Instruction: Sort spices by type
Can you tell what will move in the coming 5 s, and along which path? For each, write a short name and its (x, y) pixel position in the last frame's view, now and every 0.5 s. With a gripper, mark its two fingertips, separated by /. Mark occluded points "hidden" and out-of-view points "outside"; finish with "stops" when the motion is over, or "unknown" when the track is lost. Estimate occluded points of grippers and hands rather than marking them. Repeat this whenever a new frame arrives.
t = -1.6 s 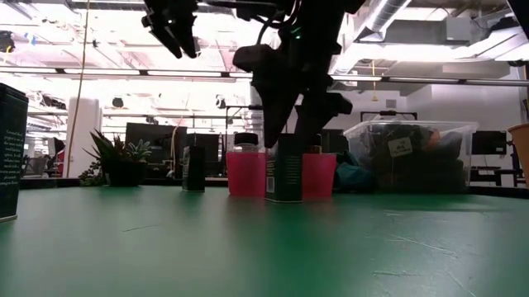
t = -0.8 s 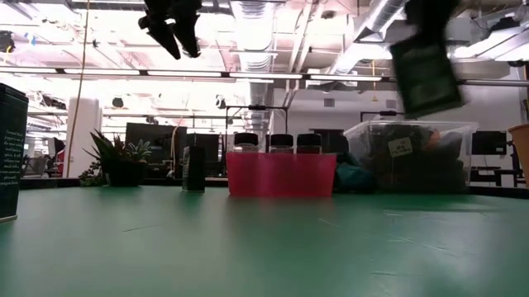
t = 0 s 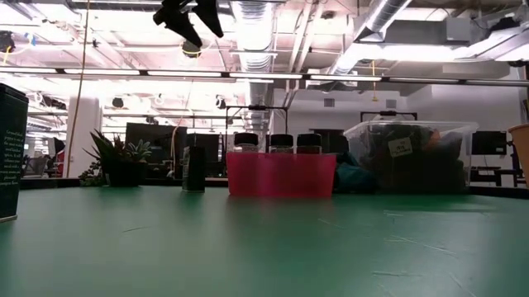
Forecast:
dark green pepper tin: (193, 169) (193, 169) (193, 169) (193, 169) (191, 169) (184, 169) (188, 166) (208, 158) (244, 165) (252, 167) (252, 167)
robot's left gripper: (202, 45)/(221, 37) (205, 84)/(209, 75) (192, 129)/(172, 121) (202, 139)/(178, 138) (202, 156)/(178, 157) (197, 156)/(182, 158) (175, 156)/(164, 153) (202, 147)/(191, 144) (239, 127)/(234, 125) (241, 97)/(241, 93) (195, 76)/(201, 67)
robot's right gripper: outside outside outside outside (505, 22)/(527, 49) (480, 20)/(502, 49) (482, 15)/(501, 44) (457, 30)/(468, 55) (456, 23)/(459, 50) (426, 14)/(424, 49) (309, 63)/(309, 93)

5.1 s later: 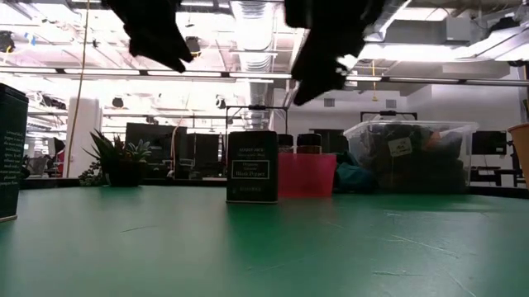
dark green pepper tin: (252, 167) (252, 167) (252, 167) (256, 166) (288, 146) (373, 94) (483, 40) hidden hidden hidden hidden
robot's left gripper: (186, 72)/(192, 63) (160, 64)/(168, 55) (151, 64)/(158, 56) (152, 63)/(159, 57) (151, 63)/(159, 57) (160, 53)/(171, 48) (202, 62)/(214, 58) (222, 57)/(233, 48) (223, 58)/(233, 49) (223, 58)/(233, 50) (218, 65)/(227, 57)
robot's right gripper: (296, 76)/(297, 103) (236, 106)/(241, 121) (252, 137)/(254, 146) (254, 149)/(253, 153) (282, 133)/(281, 140) (362, 72)/(361, 83) (471, 18)/(471, 32) outside outside outside outside

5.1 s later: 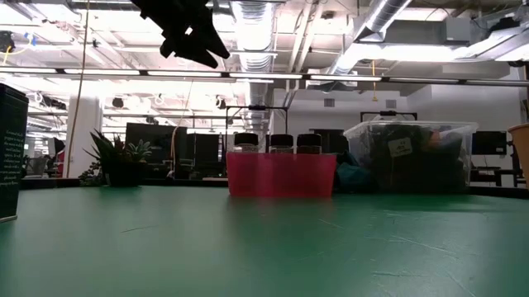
dark green pepper tin: (10, 152) (10, 152) (10, 152) (10, 152) (10, 152) (10, 152) (10, 152) (10, 152) (19, 147) (63, 124) (157, 141)
robot's left gripper: (218, 65)/(227, 57) (218, 65)/(228, 57) (219, 65)/(228, 56) (145, 34)/outside (62, 31)/outside (76, 90)/(57, 64) (56, 119)/(5, 88) (3, 160)/outside outside (88, 129)/(73, 116) (245, 111)/(248, 101)
robot's right gripper: outside outside outside (472, 51)/(493, 64) (378, 39)/(394, 55) (384, 31)/(394, 47) (377, 21)/(388, 40) (378, 21)/(388, 40) (378, 22)/(388, 40) (427, 31)/(433, 44) (447, 10)/(454, 31)

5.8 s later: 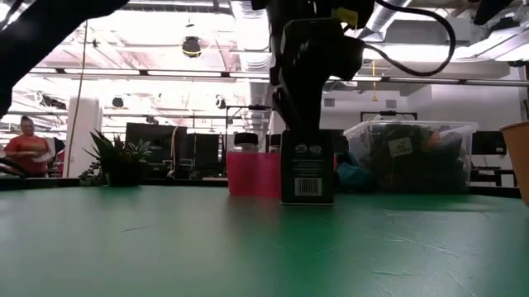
dark green pepper tin: (308, 167) (308, 167) (308, 167) (308, 167) (308, 167) (317, 161) (341, 144) (391, 103) (453, 58) hidden hidden
robot's left gripper: (300, 146)/(307, 137) (291, 98)/(301, 89) (252, 86)/(265, 76) (201, 76)/(215, 64) (179, 80)/(191, 72) (173, 82)/(185, 77) (183, 75)/(196, 71) (210, 89)/(223, 87) (223, 85)/(236, 82) stops
robot's right gripper: (475, 3)/(480, 25) outside/(469, 4) (389, 10)/(383, 39) (326, 97)/(316, 115) (310, 143)/(298, 149) (309, 149)/(304, 152) (329, 150)/(327, 153) (376, 79)/(377, 91) (510, 17)/(516, 30) outside outside

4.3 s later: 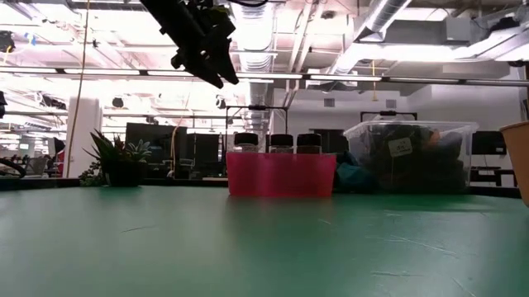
orange plastic basket: (518, 159) (518, 159) (518, 159) (514, 161) (509, 163) (503, 165) stops
robot's left gripper: (223, 86)/(236, 83) (224, 86)/(237, 82) (223, 88)/(236, 82) (222, 89)/(234, 83) (223, 89)/(234, 83) (188, 73)/(185, 40) (109, 29)/outside outside outside outside outside
robot's right gripper: outside outside outside outside outside outside (495, 66)/(517, 75) (460, 67)/(474, 74) (457, 68)/(469, 74) (456, 67)/(468, 74) (453, 66)/(465, 74)

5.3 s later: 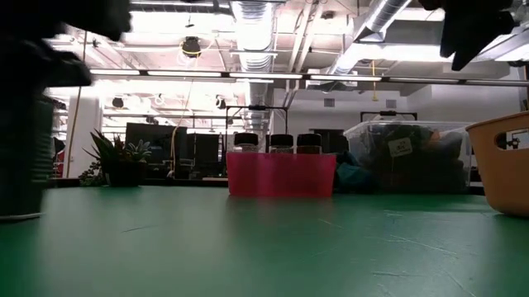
dark green pepper tin: (21, 157) (211, 128) (312, 121) (318, 155) (300, 168) stops
robot's left gripper: outside (226, 119)/(224, 112) (314, 115)/(317, 109) (312, 153)/(313, 148) (306, 150)/(309, 140) (297, 117)/(303, 107) (231, 92)/(241, 80) (199, 97)/(208, 82) (176, 105)/(186, 95) (172, 108)/(181, 100) (166, 113)/(173, 105)
robot's right gripper: (444, 60)/(456, 71) (473, 40)/(483, 58) (463, 45)/(479, 62) (448, 48)/(467, 67) (442, 54)/(462, 70) (434, 47)/(451, 67) (386, 56)/(390, 79) (314, 105)/(313, 122) (291, 123)/(292, 135) (287, 150)/(290, 153) (305, 161)/(307, 163)

